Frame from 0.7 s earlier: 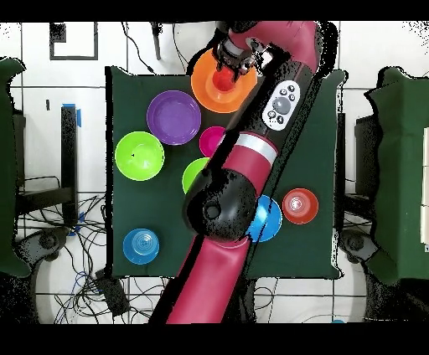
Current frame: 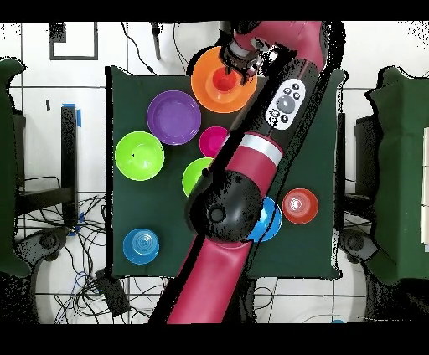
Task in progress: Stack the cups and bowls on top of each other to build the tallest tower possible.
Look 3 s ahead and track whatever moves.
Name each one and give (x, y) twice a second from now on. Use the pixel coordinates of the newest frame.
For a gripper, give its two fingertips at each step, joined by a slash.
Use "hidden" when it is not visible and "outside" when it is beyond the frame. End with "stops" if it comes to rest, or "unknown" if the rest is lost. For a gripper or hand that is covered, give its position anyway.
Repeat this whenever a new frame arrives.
gripper: (231, 72)/(242, 80) (228, 69)/(240, 77) (216, 62)/(229, 70) (203, 43)/(217, 50) (204, 43)/(218, 51) (212, 56)/(226, 64) (215, 64)/(228, 71)

